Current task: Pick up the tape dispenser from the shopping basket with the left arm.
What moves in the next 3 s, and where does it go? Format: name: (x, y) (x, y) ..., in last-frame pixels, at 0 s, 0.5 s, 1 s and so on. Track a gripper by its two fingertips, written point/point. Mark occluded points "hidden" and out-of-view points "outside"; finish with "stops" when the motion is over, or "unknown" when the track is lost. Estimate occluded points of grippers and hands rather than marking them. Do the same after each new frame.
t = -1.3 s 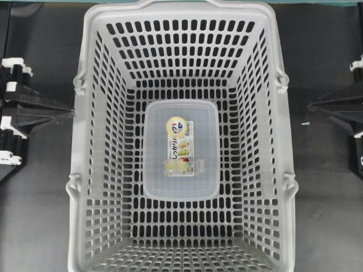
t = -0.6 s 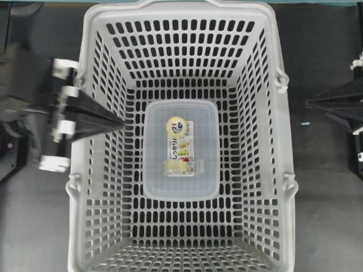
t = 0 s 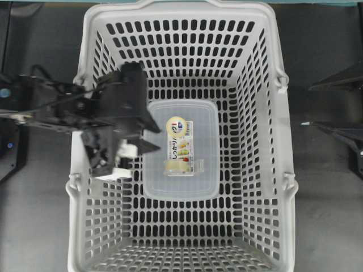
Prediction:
clear tape dispenser with yellowish tape: (184, 167) (184, 167) (184, 167) (185, 163) (188, 156) stops
left gripper: (161, 131)/(161, 148) (175, 144)/(175, 175) (181, 152)/(180, 178) (182, 152)/(181, 171) (184, 148)/(183, 162) stops
right gripper: (309, 88)/(310, 124) (313, 87)/(315, 123) (315, 86)/(318, 122) stops

